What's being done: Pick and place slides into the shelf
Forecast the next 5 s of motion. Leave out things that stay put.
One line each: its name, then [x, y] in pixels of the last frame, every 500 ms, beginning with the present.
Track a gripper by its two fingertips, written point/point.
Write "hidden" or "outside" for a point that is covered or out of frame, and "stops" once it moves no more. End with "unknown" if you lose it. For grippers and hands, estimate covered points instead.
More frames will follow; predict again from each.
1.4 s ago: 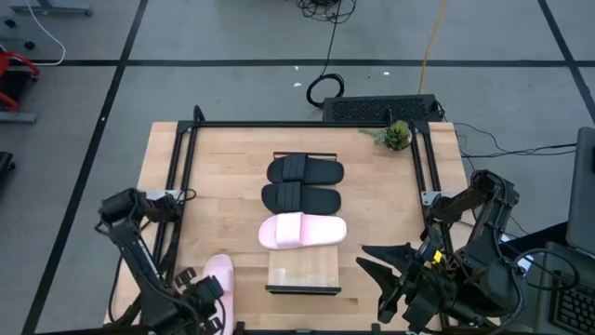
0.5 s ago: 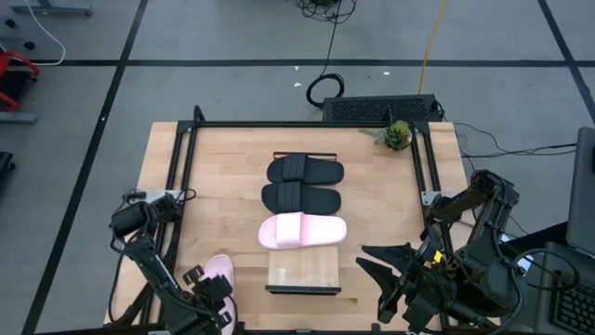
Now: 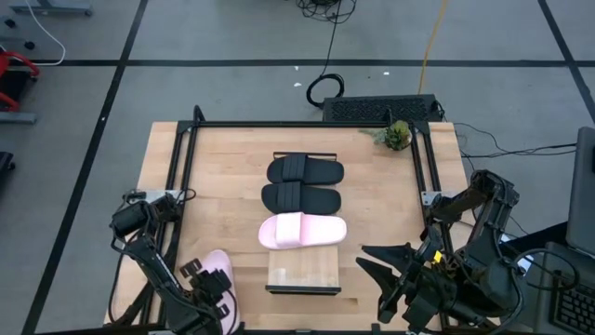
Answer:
pink slide sandal: [219, 293] [218, 290] [217, 287] [218, 284] [222, 279] [228, 271] [237, 267] [243, 263] [236, 274] [238, 277] [254, 247]
robot's left gripper: [210, 276]/[215, 283] [213, 276]/[215, 279] [212, 274]/[212, 274] [208, 266]/[208, 266] [209, 264]/[209, 264] [215, 254]/[215, 254] [226, 250]/[226, 250] [234, 245]/[234, 245] [230, 253]/[230, 253] [226, 263]/[226, 263] [256, 222]/[256, 222]
robot's right gripper: [357, 257]/[363, 247] [357, 257]/[363, 247] [357, 257]/[363, 247] [357, 257]/[363, 247] [358, 256]/[363, 247] [366, 242]/[372, 232] [373, 231]/[379, 221] [371, 233]/[377, 223] [363, 222]/[369, 212] [345, 207]/[351, 199] [346, 206]/[352, 198]

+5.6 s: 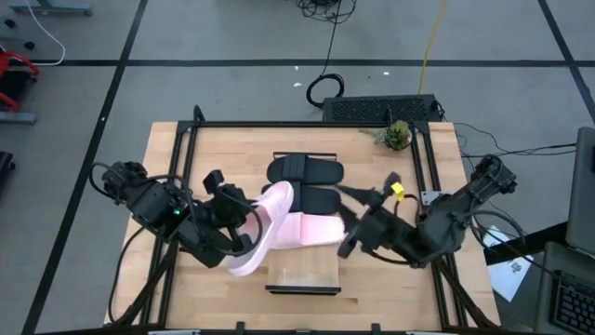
pink slide sandal: [259, 229] [261, 215] [269, 186] [267, 162] [274, 151] [275, 148] [278, 145] stops
robot's left gripper: [259, 205]/[259, 205] [258, 196]/[258, 196] [262, 164]/[262, 164] [260, 141]/[260, 141] [269, 127]/[269, 127] [270, 126]/[270, 126] [271, 121]/[271, 121] [275, 120]/[275, 120] [275, 120]/[275, 120] stops
robot's right gripper: [329, 191]/[335, 182] [302, 201]/[304, 190] [300, 193]/[305, 179] [284, 165]/[294, 146] [280, 157]/[291, 140] [284, 146]/[297, 131] [288, 139]/[302, 125] [290, 138]/[305, 124] [290, 138]/[304, 125] [286, 137]/[299, 124] [286, 131]/[299, 118]

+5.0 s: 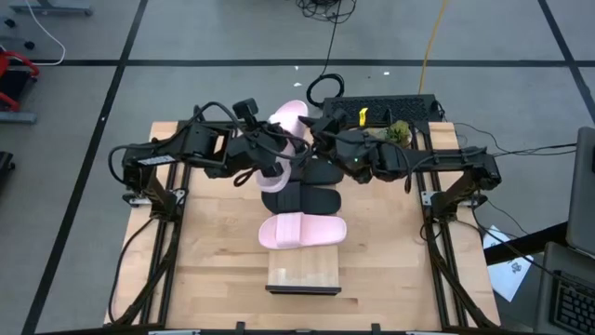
pink slide sandal: [282, 146] [283, 143] [290, 138] [296, 135] [307, 132] [314, 198] [312, 252] [297, 263] [295, 273] [299, 274] [301, 269]
robot's left gripper: [278, 124]/[278, 124] [280, 128]/[280, 128] [282, 128]/[282, 128] [284, 129]/[284, 131] [266, 121]/[268, 125] [230, 117]/[232, 121] [228, 121]/[231, 125] [229, 123]/[232, 127] [231, 127]/[233, 131] stops
robot's right gripper: [286, 131]/[299, 118] [290, 127]/[303, 115] [296, 118]/[304, 111] [301, 111]/[301, 111] [310, 106]/[310, 106] [304, 159]/[304, 159] [294, 242]/[294, 242] [275, 257]/[275, 256] [278, 253]/[278, 252] [283, 259]/[283, 259] [285, 251]/[285, 251]

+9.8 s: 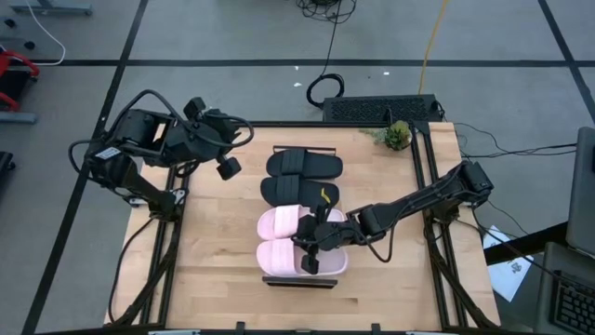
robot's right gripper: [288, 241]/[288, 240] [289, 241]/[289, 241] [290, 241]/[290, 240] [291, 242]/[291, 241] [290, 246]/[290, 245] [289, 250]/[290, 245] [290, 256]/[290, 247] [290, 259]/[291, 248] [293, 260]/[293, 248] [295, 263]/[295, 251] [299, 262]/[299, 250]

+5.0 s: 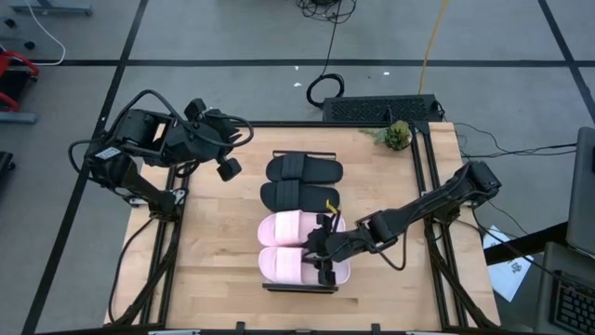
robot's left gripper: [239, 130]/[242, 134] [239, 130]/[242, 134] [239, 131]/[242, 134] [230, 148]/[232, 152] [189, 157]/[189, 160] [205, 185]/[205, 188] [226, 196]/[227, 199] [206, 171]/[206, 174] [212, 176]/[213, 179] [216, 180]/[216, 182] [221, 175]/[221, 178]
robot's right gripper: [299, 262]/[299, 250] [306, 258]/[306, 247] [318, 260]/[318, 248] [335, 236]/[336, 232] [370, 190]/[370, 190] [383, 198]/[383, 198] [373, 197]/[373, 197] [390, 175]/[390, 174] [390, 173]/[390, 173] [392, 166]/[392, 166] [388, 161]/[388, 161]

